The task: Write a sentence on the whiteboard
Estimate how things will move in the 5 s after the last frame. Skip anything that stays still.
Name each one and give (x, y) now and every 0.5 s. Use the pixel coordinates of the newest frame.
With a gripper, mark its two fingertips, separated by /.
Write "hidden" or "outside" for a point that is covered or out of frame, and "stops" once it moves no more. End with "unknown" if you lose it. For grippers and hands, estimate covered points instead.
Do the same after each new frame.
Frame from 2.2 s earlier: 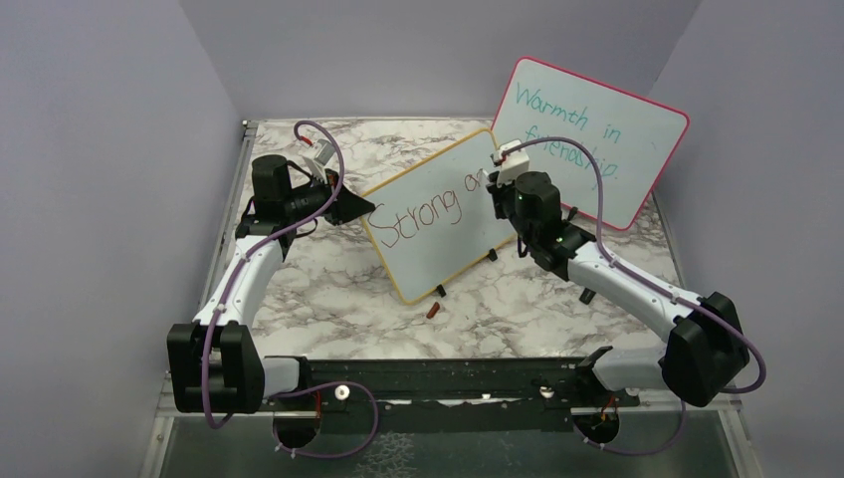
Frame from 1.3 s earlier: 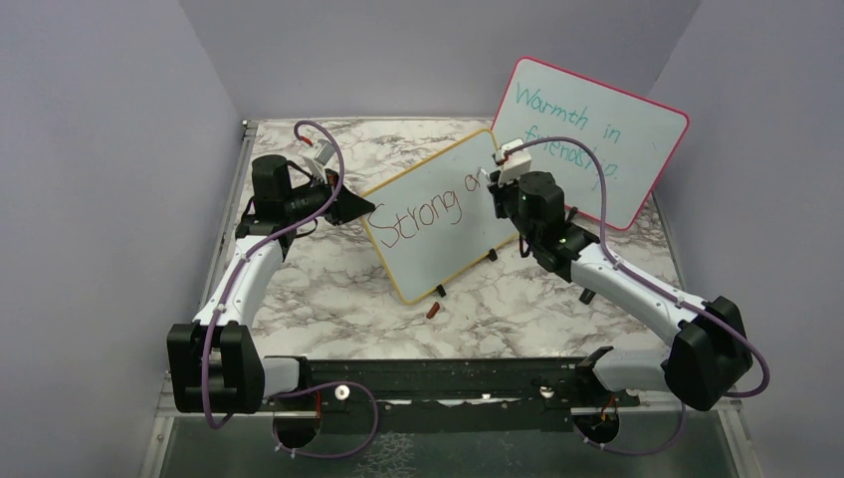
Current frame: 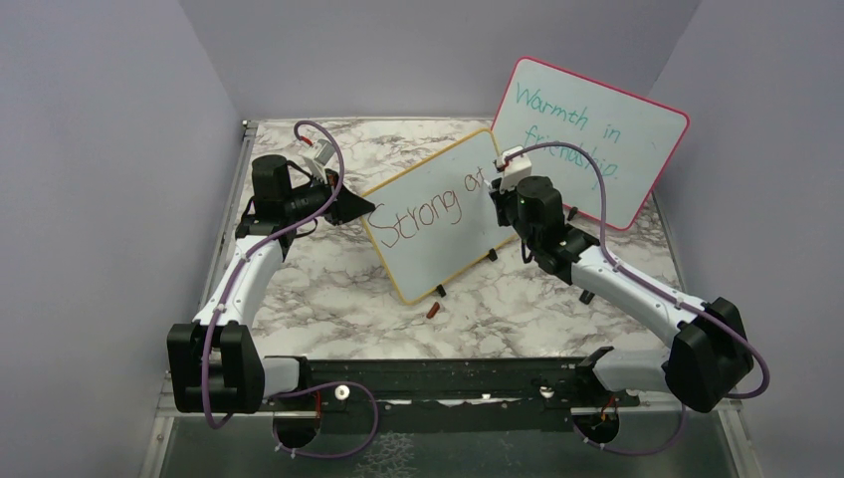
white marker pen: (498, 193) (500, 194) (500, 195) (502, 193) (509, 193) (504, 204) (495, 214) (485, 224) (467, 244) (461, 257) (443, 276)
robot's right gripper: (493, 195)/(497, 193) (494, 197)/(497, 195) (496, 197)/(500, 195) (497, 192)/(501, 191) (504, 189)/(508, 187) (499, 202)/(503, 200) (490, 212)/(493, 210) (478, 223)/(481, 220) (461, 242)/(464, 239) (455, 257)/(459, 254) (436, 282)/(438, 279)

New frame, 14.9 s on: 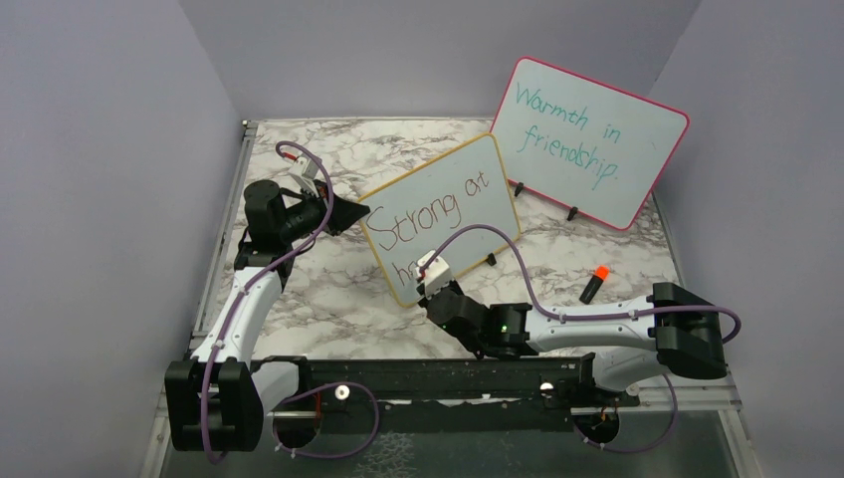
white marker pen: (427, 290) (427, 290) (429, 292) (433, 289) (443, 282) (446, 276) (443, 277) stops
robot's right gripper: (427, 288)/(430, 286) (428, 288)/(431, 286) (429, 288)/(433, 286) (434, 286)/(437, 284) (440, 281)/(443, 278) (440, 272)/(443, 269) (438, 274)/(441, 272) (436, 272)/(440, 270) (434, 274)/(437, 272) (434, 280)/(437, 277) (436, 282)/(439, 279)

